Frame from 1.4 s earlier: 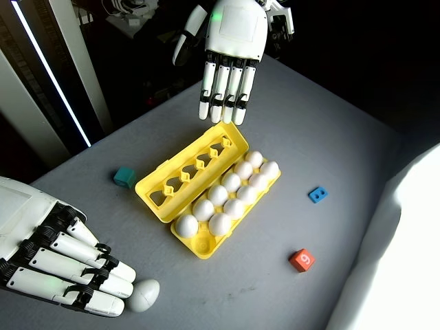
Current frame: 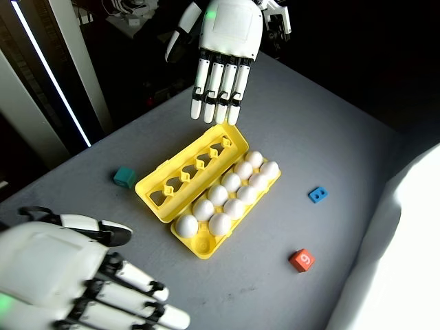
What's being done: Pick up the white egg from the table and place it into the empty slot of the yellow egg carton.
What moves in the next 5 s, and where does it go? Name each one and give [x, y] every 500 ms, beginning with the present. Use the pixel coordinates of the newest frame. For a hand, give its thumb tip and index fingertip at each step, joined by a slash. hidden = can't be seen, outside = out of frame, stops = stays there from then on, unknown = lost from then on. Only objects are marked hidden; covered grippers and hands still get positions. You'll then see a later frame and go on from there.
white egg: hidden hidden hidden [143, 295] [145, 296] [145, 297] [149, 293] [169, 270] [198, 239] [214, 226] [208, 232]
left robot hand: [129, 234]/[166, 295] [132, 245]/[165, 301] [135, 256]/[164, 307] [137, 267]/[162, 311] [137, 278]/[159, 310] [136, 285]/[156, 309] [140, 281]/[159, 305] [159, 258]/[179, 282] [187, 228]/[209, 252] [204, 213]/[226, 238] [201, 217]/[223, 243]
right robot hand: [168, 60]/[195, 117] [173, 61]/[199, 117] [177, 63]/[204, 118] [180, 64]/[207, 118] [179, 63]/[205, 117] [178, 63]/[204, 117] [179, 63]/[203, 117] [181, 63]/[206, 117] [179, 63]/[204, 117] [174, 61]/[198, 116] [170, 61]/[191, 115]

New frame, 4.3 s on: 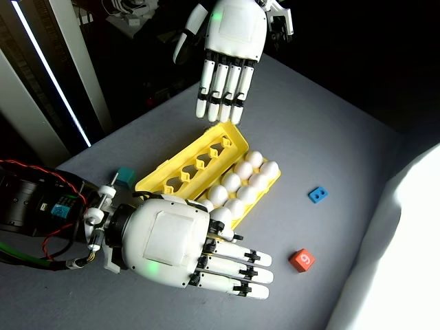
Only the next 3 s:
white egg: [217, 223] [211, 230] hidden hidden hidden [203, 242] [203, 242]
left robot hand: [205, 211]/[228, 236] [202, 215]/[224, 241] [201, 216]/[225, 244] [203, 216]/[231, 248] [185, 221]/[217, 261] [130, 231]/[159, 277] [95, 234]/[120, 280]
right robot hand: [176, 61]/[200, 116] [172, 61]/[194, 116] [171, 61]/[191, 115] stops

